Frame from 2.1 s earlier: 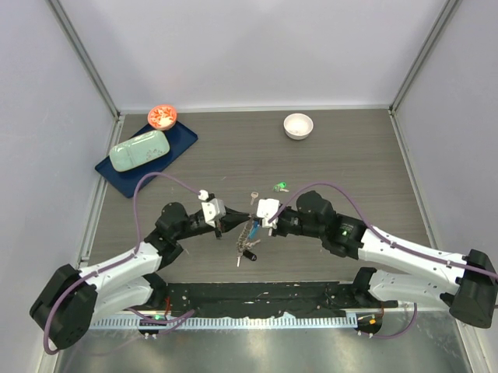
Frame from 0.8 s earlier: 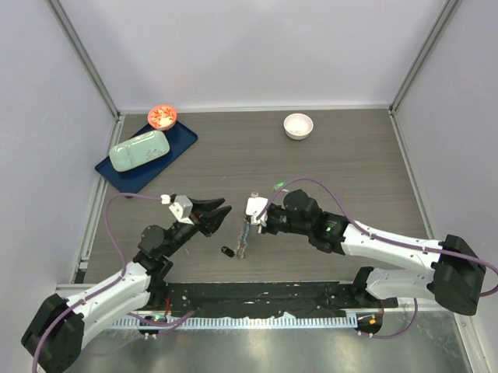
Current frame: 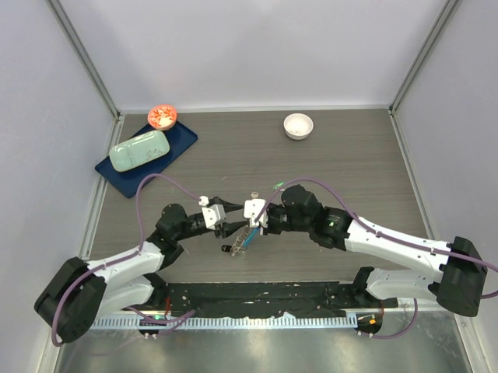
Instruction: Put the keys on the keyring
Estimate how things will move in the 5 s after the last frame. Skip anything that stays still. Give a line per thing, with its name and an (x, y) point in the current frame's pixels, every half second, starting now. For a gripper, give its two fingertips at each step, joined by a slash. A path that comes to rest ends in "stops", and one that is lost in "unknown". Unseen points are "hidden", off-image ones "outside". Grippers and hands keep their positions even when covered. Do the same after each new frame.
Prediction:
large keyring with blue handle and attached keys: (246, 235) (248, 235) (247, 236) (249, 234) (260, 238) (257, 240) (254, 240) (254, 238) stops
robot's left gripper: (244, 207)/(249, 220) (251, 217)/(252, 230) (252, 222)/(253, 227) (252, 220)/(252, 220) (246, 211)/(246, 211) (248, 217)/(249, 222) (256, 217)/(256, 228) (258, 225)/(258, 232) (258, 228)/(258, 228) (254, 223)/(254, 223) (248, 211)/(248, 212)
robot's right gripper: (250, 220)/(250, 220) (252, 220)/(252, 220) (253, 221)/(253, 221) (256, 221)/(256, 221) (259, 221)/(259, 221) (259, 222)/(259, 222) (258, 224)/(258, 224) (258, 225)/(258, 225) (260, 226)/(260, 226) stops

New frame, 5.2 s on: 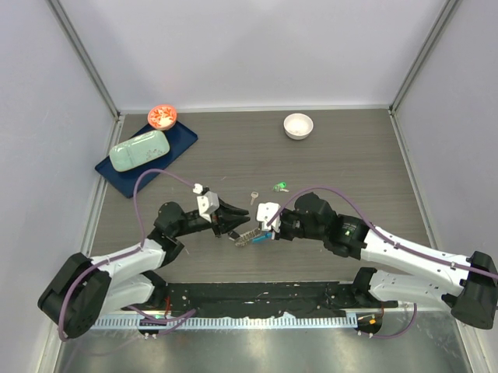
robot's left gripper: (248, 212)/(250, 217) (257, 216)/(256, 228) (259, 224)/(258, 230) (260, 226)/(258, 231) (260, 227)/(260, 227) (258, 223)/(258, 223) (256, 212)/(256, 213) (255, 210)/(257, 223) (264, 217)/(262, 228) (256, 219)/(255, 232) (243, 223)/(248, 235)
robot's right gripper: (263, 224)/(263, 224) (261, 226)/(261, 226) (261, 226)/(261, 226) (261, 228)/(261, 228) (260, 228)/(260, 228) (265, 227)/(265, 227) (262, 227)/(262, 227) (264, 226)/(264, 226) (264, 227)/(264, 227) (259, 223)/(259, 223) (245, 214)/(245, 214)

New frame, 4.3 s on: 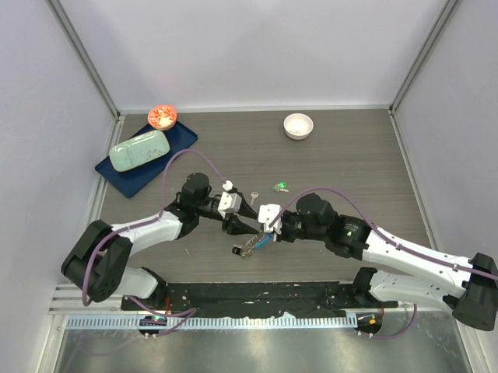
large keyring with blue handle and attached keys: (257, 240) (254, 237) (253, 237) (259, 243) (259, 245) (260, 249) stops
robot's left gripper: (261, 219)/(258, 232) (245, 225)/(247, 237) (244, 228)/(250, 240) (237, 216)/(245, 228) (235, 215)/(244, 229) (240, 213)/(245, 228) (246, 219)/(247, 233) (247, 224)/(247, 235) (249, 223)/(249, 232) (250, 228)/(249, 235) (249, 231)/(249, 232)
robot's right gripper: (263, 226)/(263, 226) (250, 217)/(250, 217) (244, 212)/(244, 212) (252, 218)/(252, 218) (251, 219)/(251, 219) (251, 224)/(251, 224) (250, 227)/(250, 227) stops

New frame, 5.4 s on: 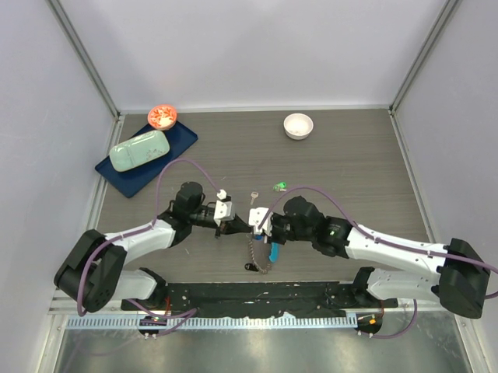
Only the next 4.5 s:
large keyring with blue handle and attached keys: (262, 249) (258, 243) (254, 237) (228, 210) (212, 188) (201, 191) (196, 198) stops
robot's left gripper: (250, 229)/(250, 229) (248, 227)/(248, 227) (244, 220)/(244, 221) (225, 201)/(225, 201) (202, 173)/(202, 173) (193, 180)/(193, 180) (181, 203)/(194, 199) (171, 184)/(190, 168) (120, 182)/(145, 169) (114, 200)/(140, 187)
robot's right gripper: (256, 230)/(256, 230) (257, 231)/(257, 231) (254, 225)/(254, 225) (249, 226)/(255, 213) (260, 207)/(283, 190) (274, 208)/(299, 195) (275, 213)/(300, 202) (278, 197)/(304, 193) (344, 168)/(372, 179) (390, 179)/(418, 195)

